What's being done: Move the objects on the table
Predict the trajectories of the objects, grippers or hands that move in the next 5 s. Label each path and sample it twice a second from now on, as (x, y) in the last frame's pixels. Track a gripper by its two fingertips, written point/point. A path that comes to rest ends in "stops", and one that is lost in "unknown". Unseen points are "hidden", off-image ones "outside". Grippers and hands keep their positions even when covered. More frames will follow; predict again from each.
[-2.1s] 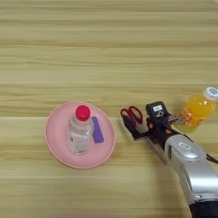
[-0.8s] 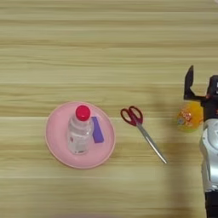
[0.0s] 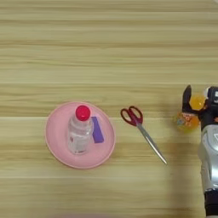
orange juice bottle with white cap: (197, 110) (197, 110) (197, 110) (197, 110) (192, 108) (192, 107) (181, 105) (161, 89) (140, 89) (119, 90) (110, 90)
black two-finger gripper: (189, 85)/(216, 87) (185, 93)/(216, 95) (180, 101)/(215, 102) (176, 100)/(212, 101) (181, 100)/(206, 100) (181, 99)/(205, 100) (170, 97)/(194, 96) (149, 83)/(174, 80) (129, 85)/(152, 81) (108, 86)/(130, 81) (99, 87)/(121, 81)

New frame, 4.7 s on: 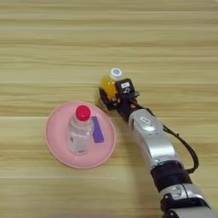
black two-finger gripper: (100, 87)/(122, 81) (99, 87)/(120, 80) (98, 87)/(123, 80) (97, 88)/(126, 79) (100, 89)/(130, 80) (103, 98)/(134, 89) (108, 104)/(139, 95) (114, 109)/(144, 99) (119, 114)/(149, 104) (120, 116)/(149, 106) (121, 115)/(149, 104)

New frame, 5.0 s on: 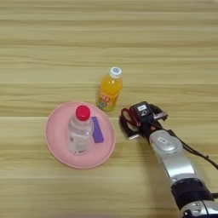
red-handled scissors: (141, 129) (145, 129) stops
black two-finger gripper: (121, 115)/(149, 104) (127, 113)/(155, 103) (127, 109)/(156, 99) (127, 104)/(157, 96) (127, 107)/(160, 101) (128, 116)/(162, 111) (116, 127)/(148, 117) (103, 137)/(134, 123) (91, 148)/(120, 128) (83, 149)/(111, 127) (75, 149)/(101, 125)

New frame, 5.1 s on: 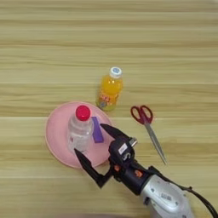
clear bottle with red cap: (80, 131) (80, 131) (80, 131) (80, 131) (80, 131) (80, 130) (82, 127) (91, 119) (108, 103) (127, 90) (137, 90)
black two-finger gripper: (74, 148)/(100, 124) (69, 144)/(95, 120) (66, 143)/(92, 118) (64, 139)/(90, 116) (63, 136)/(88, 114) (63, 132)/(87, 114) (66, 128)/(88, 114) (75, 118)/(98, 106) (93, 100)/(117, 92) (111, 85)/(137, 80) (122, 84)/(148, 80)

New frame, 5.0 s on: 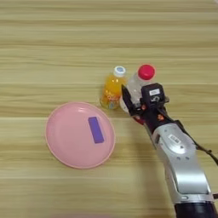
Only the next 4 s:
orange juice bottle with white cap: (113, 89) (113, 89) (113, 90) (113, 92) (112, 93) (112, 94) stops
red-handled scissors: (147, 130) (147, 130) (146, 131) (145, 132) (144, 133) (144, 134) stops
clear bottle with red cap: (137, 90) (146, 96) (155, 99) (164, 102) (173, 105) (171, 109) (168, 110) stops
black two-finger gripper: (122, 84)/(148, 80) (134, 91)/(158, 88) (143, 94)/(167, 91) (152, 96)/(176, 95) (161, 99)/(184, 98) (159, 104)/(182, 102) (156, 105)/(178, 104) stops

